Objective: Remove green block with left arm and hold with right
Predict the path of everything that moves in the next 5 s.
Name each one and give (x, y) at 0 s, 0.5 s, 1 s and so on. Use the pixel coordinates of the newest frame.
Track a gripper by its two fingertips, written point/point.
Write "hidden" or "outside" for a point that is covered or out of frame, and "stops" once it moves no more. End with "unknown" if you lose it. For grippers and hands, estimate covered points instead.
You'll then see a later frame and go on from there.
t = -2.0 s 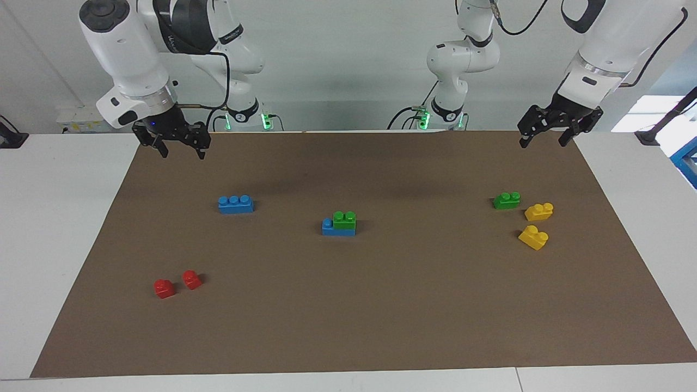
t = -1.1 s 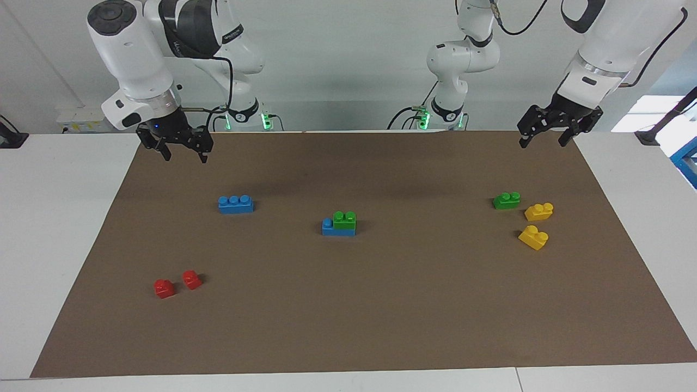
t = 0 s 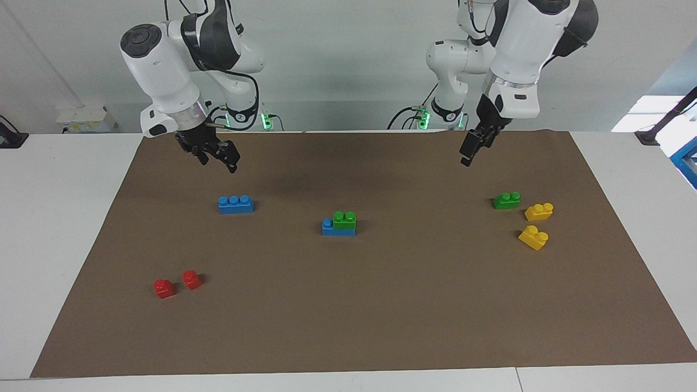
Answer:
robot's left gripper: (467, 164)/(485, 146) (414, 167)/(415, 144) (381, 190)/(374, 166) (363, 208)/(356, 184) (358, 229)/(351, 204) (354, 231)/(346, 206) stops
robot's right gripper: (207, 163)/(233, 171) (222, 161)/(243, 172) (259, 169)/(268, 187) (283, 185)/(288, 207) (286, 195)/(291, 217) (296, 203)/(297, 226) (299, 208)/(299, 231) (304, 208)/(306, 230) (308, 209)/(311, 230) stops

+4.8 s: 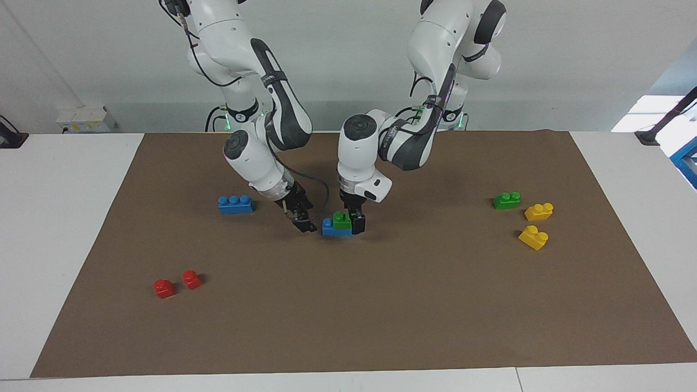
robot's right gripper: (311, 209)/(314, 230) (311, 209)/(314, 230) (311, 209)/(314, 230) (310, 208)/(314, 231) (310, 210)/(313, 233) (311, 212)/(315, 235) (318, 212)/(322, 234) (324, 212)/(329, 234) (330, 218)/(333, 229) stops

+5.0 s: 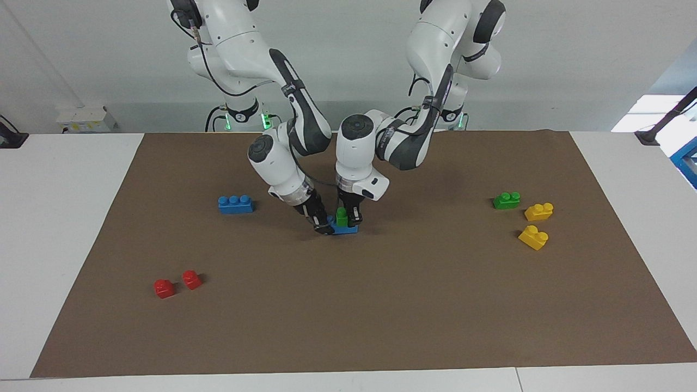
green block: (347, 218) (348, 217) (358, 215) (392, 220) (430, 224) (470, 226) (485, 233) (492, 238) stops
long blue block: (342, 225) (342, 225) (345, 223) (345, 222) (339, 221) (323, 220) (314, 219) (309, 218) (293, 217) (261, 225) (240, 233)
robot's left gripper: (351, 227)/(348, 217) (352, 226)/(349, 217) (366, 224)/(363, 215) (388, 224)/(384, 214) (438, 236)/(436, 225) (474, 238)/(477, 229) (489, 245)/(493, 236) (492, 249)/(496, 241) (492, 252)/(500, 236) (506, 243)/(519, 223) (521, 209)/(545, 193)
robot's right gripper: (330, 224)/(332, 233) (331, 225)/(333, 234) (334, 223)/(336, 231) (333, 223)/(336, 231) (330, 222)/(333, 230) (311, 224)/(315, 231) (303, 223)/(307, 230) (300, 223)/(305, 230) (278, 223)/(283, 230) (253, 228)/(257, 236) (221, 236)/(223, 245)

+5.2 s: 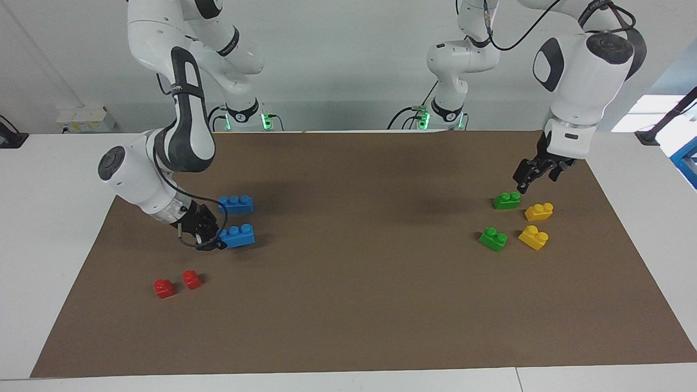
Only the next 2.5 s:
robot's left gripper: (523, 190)/(552, 178) (529, 158)/(562, 149) (531, 148)/(567, 142) (529, 151)/(565, 147) (527, 151)/(563, 147) (523, 145)/(558, 142)
robot's right gripper: (224, 238)/(224, 247) (219, 243)/(220, 253) (220, 245)/(220, 254) (219, 235)/(221, 257) (189, 222)/(199, 240) (139, 168)/(175, 173)

